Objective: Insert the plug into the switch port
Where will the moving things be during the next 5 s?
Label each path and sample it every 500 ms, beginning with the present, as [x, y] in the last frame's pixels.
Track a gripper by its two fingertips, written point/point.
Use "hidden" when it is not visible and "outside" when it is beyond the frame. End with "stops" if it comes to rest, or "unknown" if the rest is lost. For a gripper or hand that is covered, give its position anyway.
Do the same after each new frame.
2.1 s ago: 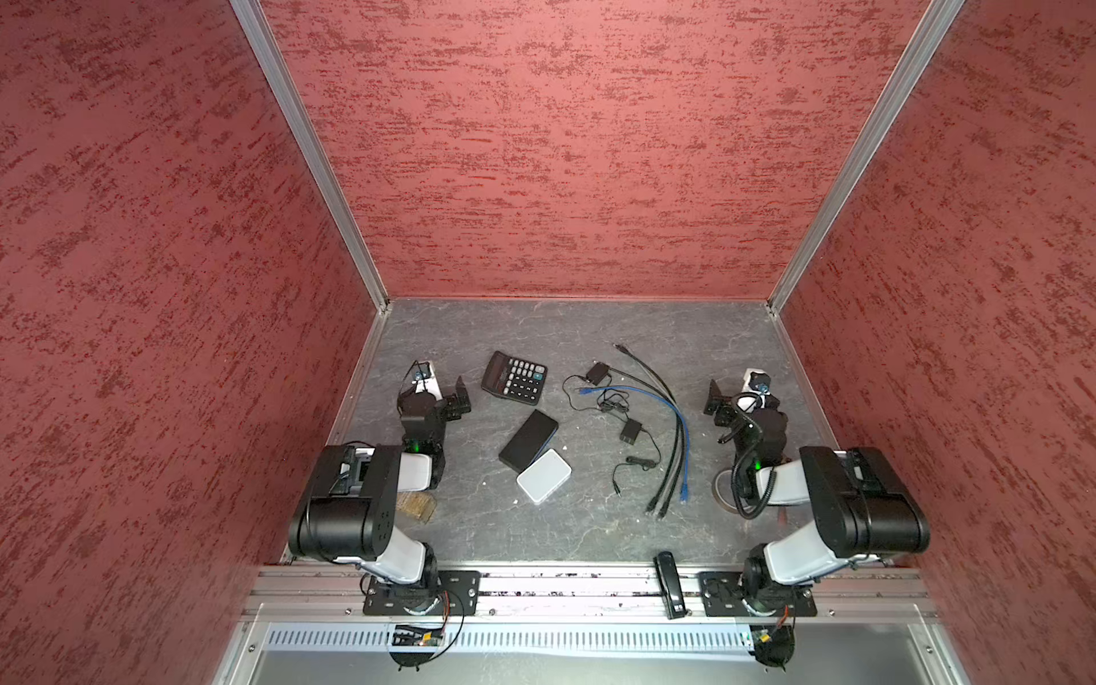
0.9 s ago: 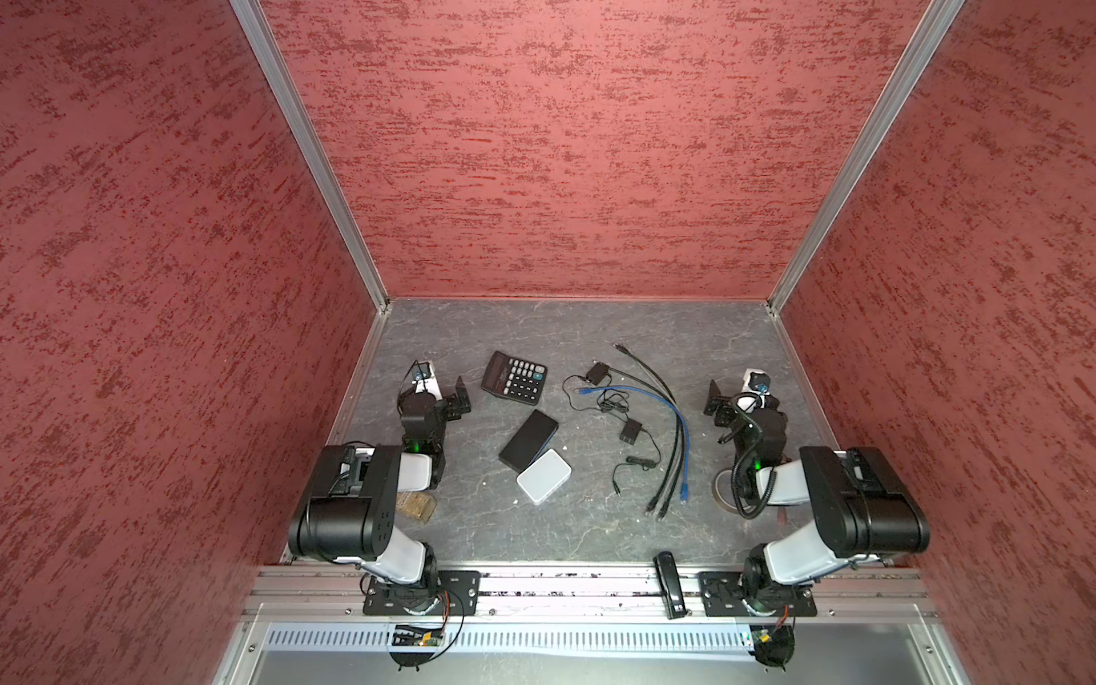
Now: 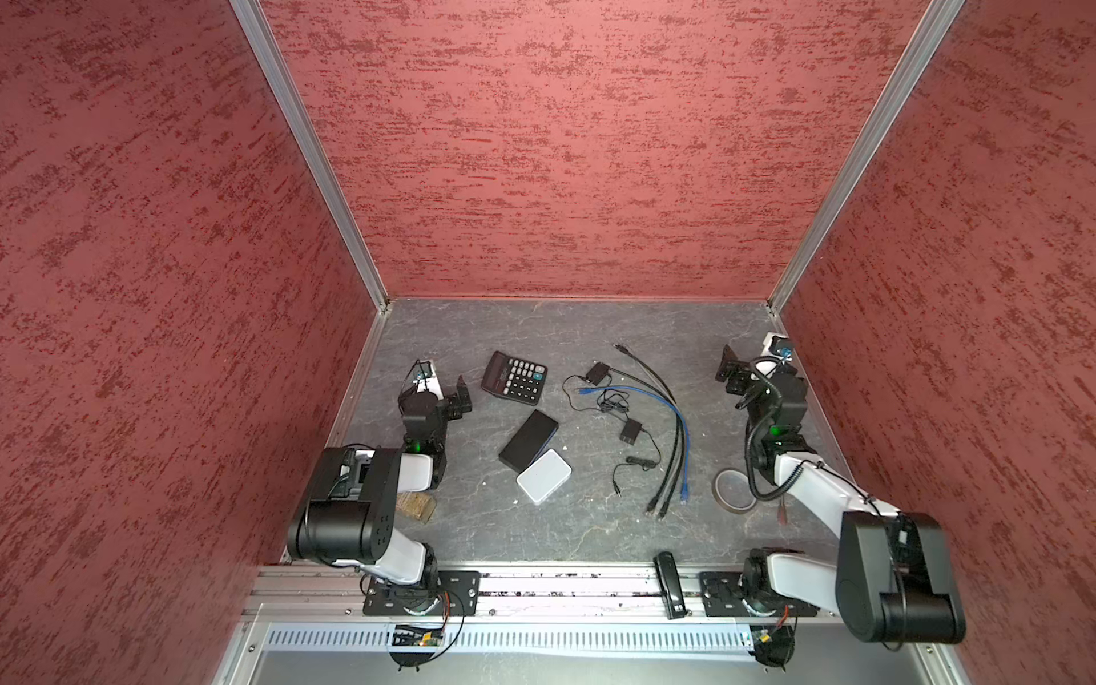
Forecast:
robot's left gripper: [419, 385]/[459, 378] [430, 363]/[473, 359] [482, 402]/[523, 406] [504, 433]/[547, 440] [508, 452]/[550, 457] [503, 450]/[545, 452] [501, 452]/[543, 454] [501, 451]/[543, 453] [499, 451]/[541, 455] [515, 459]/[557, 470] [528, 470]/[568, 491]
robot's right gripper: [730, 348]/[772, 355] [717, 373]/[753, 385] [694, 397]/[725, 406] [654, 416]/[681, 418] [620, 456]/[643, 452] [605, 477]/[624, 471] [608, 486]/[620, 482] [613, 485]/[616, 484] [602, 464]/[604, 464] [605, 431]/[606, 431] [627, 426]/[628, 427]

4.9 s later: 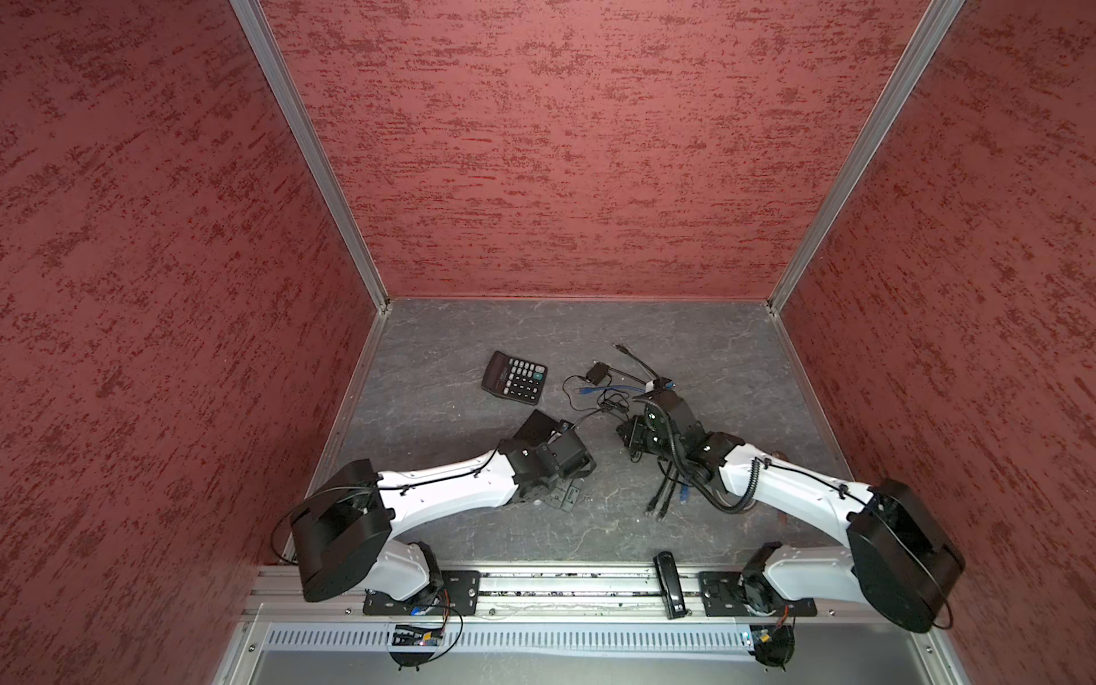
white network switch: [543, 476] [543, 476] [543, 476] [545, 480] [550, 483] [569, 471] [589, 460] [600, 459] [606, 455] [610, 449] [611, 447]
robot's left gripper: [528, 469]/[568, 490] [528, 468]/[566, 490] [521, 460]/[559, 478] [522, 474]/[558, 492] [535, 476]/[562, 491] [555, 469]/[582, 485] [575, 450]/[599, 471] [591, 449]/[612, 475] [594, 445]/[616, 471] [596, 440]/[619, 466] [598, 438]/[621, 463]
robot's right gripper: [626, 426]/[627, 426] [627, 430]/[628, 430] [625, 432]/[627, 432] [624, 431]/[626, 431] [622, 428]/[624, 428] [622, 422]/[623, 422] [620, 405]/[621, 405] [619, 425]/[620, 425] stops

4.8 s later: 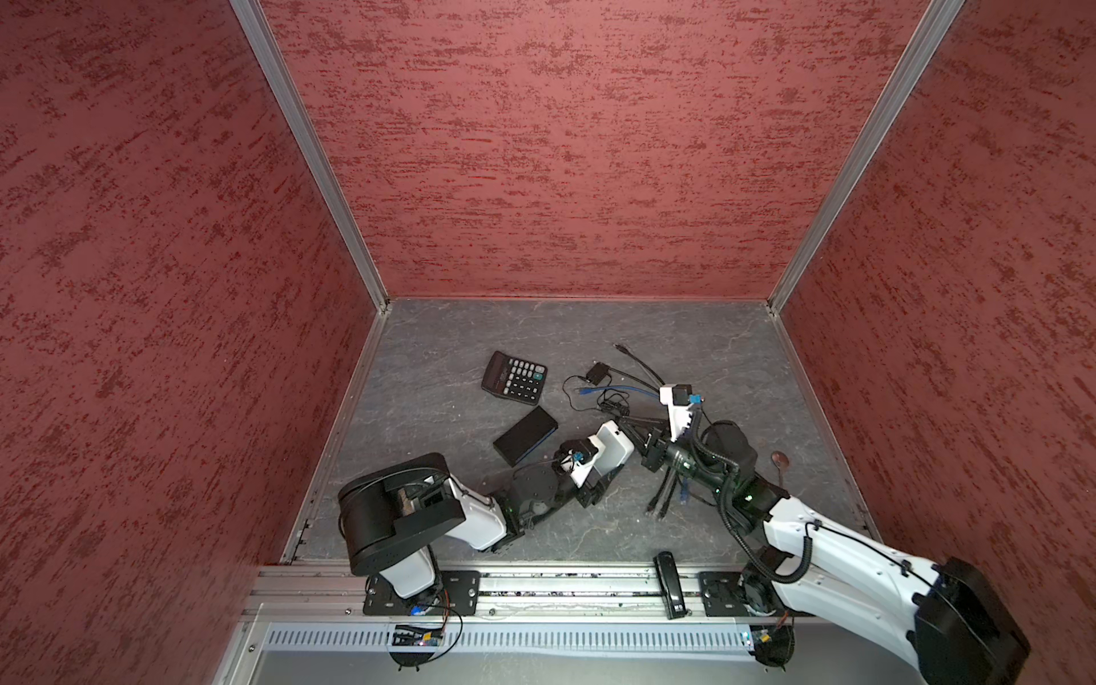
white network switch: [611, 447] [611, 447] [611, 446] [611, 443] [611, 438] [609, 433] [607, 427] [606, 418] [602, 421] [595, 428] [586, 454]
robot's left gripper: [597, 439]/[620, 464] [599, 438]/[622, 463] [601, 437]/[624, 462] [599, 435]/[622, 459] [603, 426]/[626, 450] [598, 422]/[620, 447] [598, 414]/[621, 438] [598, 406]/[620, 432] [601, 398]/[624, 424] [588, 411]/[611, 436] [570, 446]/[595, 470]
robot's right gripper: [621, 420]/[622, 419] [621, 419]/[621, 419] [621, 418]/[622, 417] [621, 420]/[621, 419] [623, 416]/[624, 416] [617, 415]/[618, 414] [615, 406]/[616, 405] [616, 401]/[616, 400] [620, 392]/[621, 392] [610, 402]/[611, 402] [600, 427]/[606, 425]

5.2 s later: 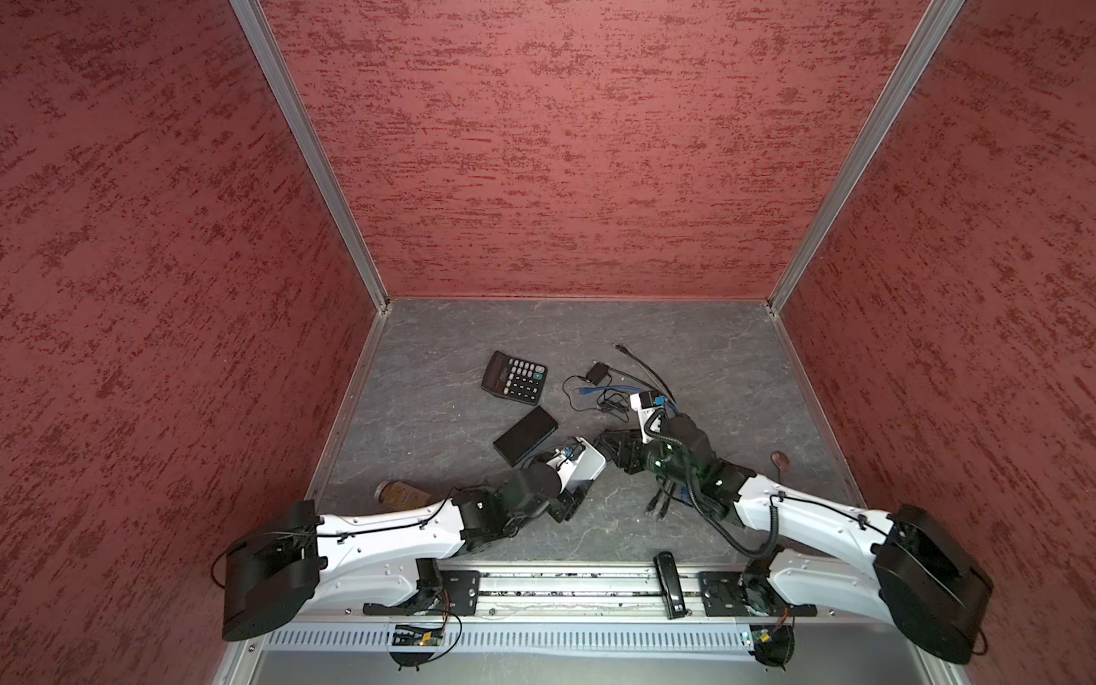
white network switch: [582, 466] [575, 485] [574, 486] [578, 461] [579, 453] stops
black power adapter with cord: [611, 442] [608, 447] [598, 459] [598, 426] [600, 418] stops
blue ethernet cable: [663, 416] [663, 416] [663, 416] [663, 416] [663, 416] [663, 416] [663, 416] [663, 416] [661, 416] [661, 405] [656, 390]
robot's left gripper: [565, 457]/[589, 480] [556, 480]/[581, 500] [555, 490]/[581, 510] [564, 456]/[590, 470] [565, 447]/[590, 461] [559, 446]/[591, 465] [571, 422]/[607, 446] [564, 408]/[604, 425] [562, 412]/[600, 428] [574, 418]/[610, 444] [629, 431]/[656, 467]
robot's right gripper: [601, 436]/[614, 433] [628, 417]/[658, 418] [635, 416]/[667, 418] [642, 415]/[676, 419] [639, 405]/[674, 401] [659, 393]/[690, 397] [681, 444]/[698, 450] [685, 456]/[695, 460] [686, 456]/[687, 456] [687, 433]/[688, 433] [682, 413]/[683, 414]

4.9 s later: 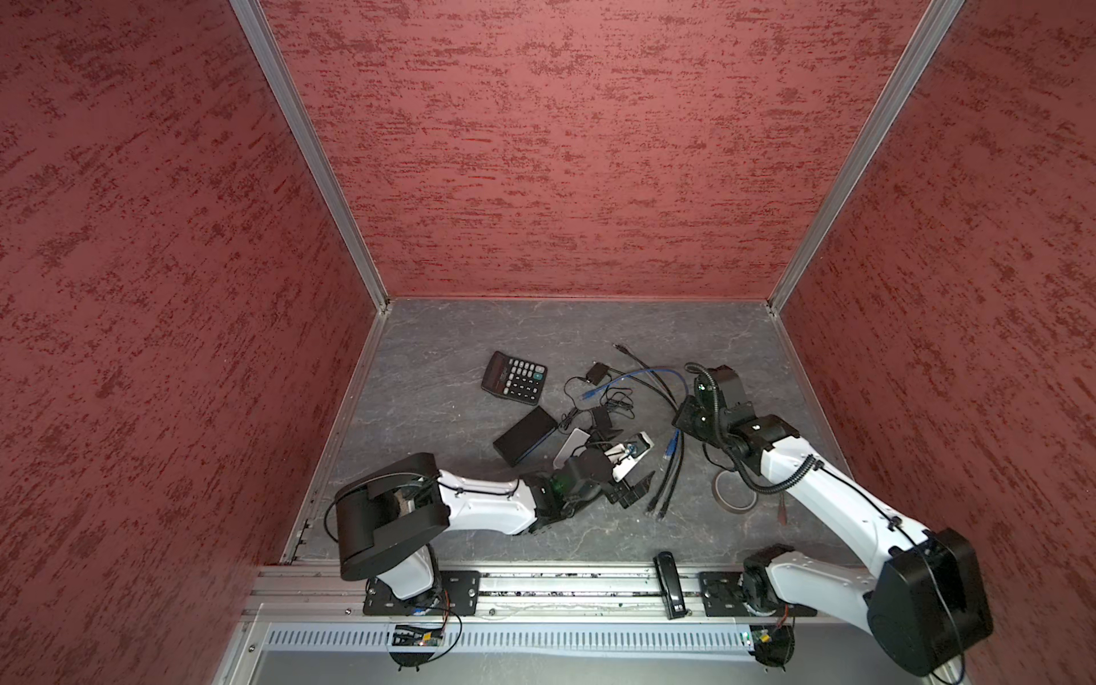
blue ethernet cable: [656, 390] [654, 387] [654, 387] [654, 387] [654, 387] [654, 387] [654, 387] [654, 390] [651, 401] [647, 411] [644, 418]
robot's left gripper: [622, 432]/[651, 471] [655, 438]/[678, 471] [654, 435]/[672, 456] [661, 432]/[672, 444] [659, 435]/[676, 455] [660, 437]/[672, 452] [665, 437]/[671, 444] [658, 437]/[662, 442] [638, 440]/[641, 446] [621, 442]/[624, 448] [610, 449]/[613, 455]
robot's right gripper: [682, 413]/[683, 414] [682, 410]/[683, 410] [681, 408]/[682, 408] [681, 407]/[682, 407] [681, 406]/[682, 407] [681, 406]/[682, 406] [681, 405]/[682, 405] [678, 406]/[680, 407] [668, 390]/[682, 390] [651, 398]/[666, 383] [642, 422]/[650, 402]

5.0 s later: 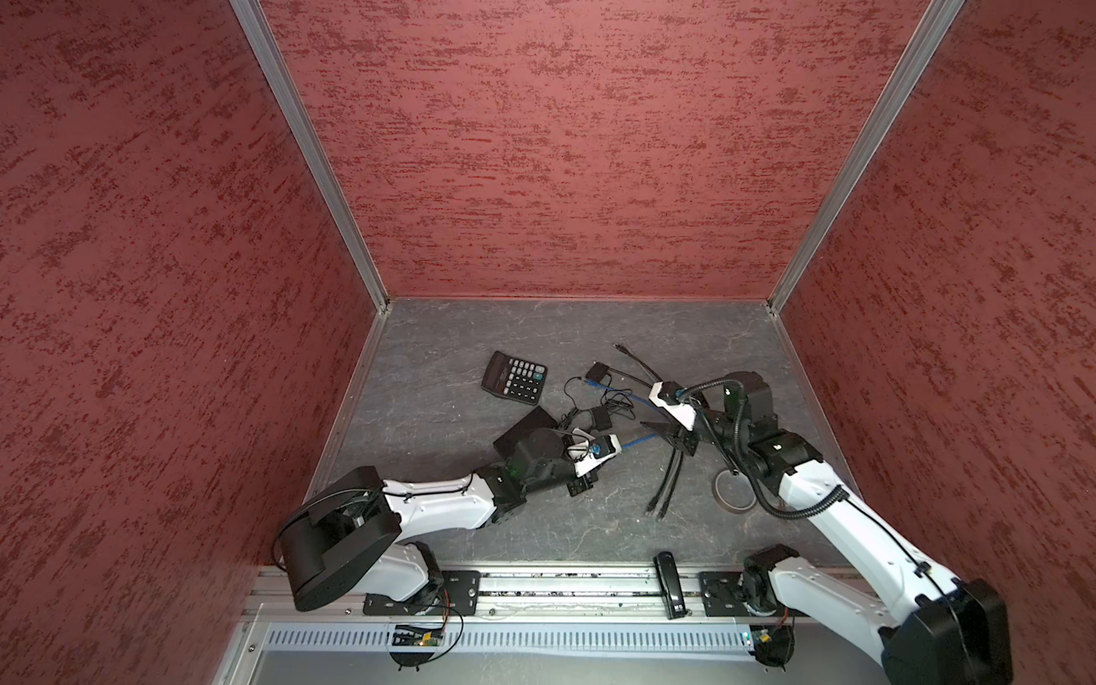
blue ethernet cable: [644, 418] [644, 423] [642, 426] [642, 428] [643, 428] [646, 427] [647, 428] [648, 429] [652, 436] [658, 440] [662, 440]
robot's left gripper: [610, 449]/[613, 455] [613, 452]/[615, 458] [613, 460]/[615, 465] [618, 466]/[619, 472] [617, 463]/[618, 469] [616, 464]/[618, 470] [608, 459]/[613, 474] [578, 419]/[596, 446] [561, 420]/[583, 440] [561, 423]/[586, 438] [558, 432]/[583, 445]
robot's right gripper: [642, 422]/[650, 402] [638, 452]/[641, 431] [629, 468]/[628, 446] [622, 470]/[621, 456] [622, 471]/[621, 458] [621, 470]/[620, 462] [620, 474]/[620, 470] [614, 457]/[615, 452] [610, 475]/[612, 471] stops

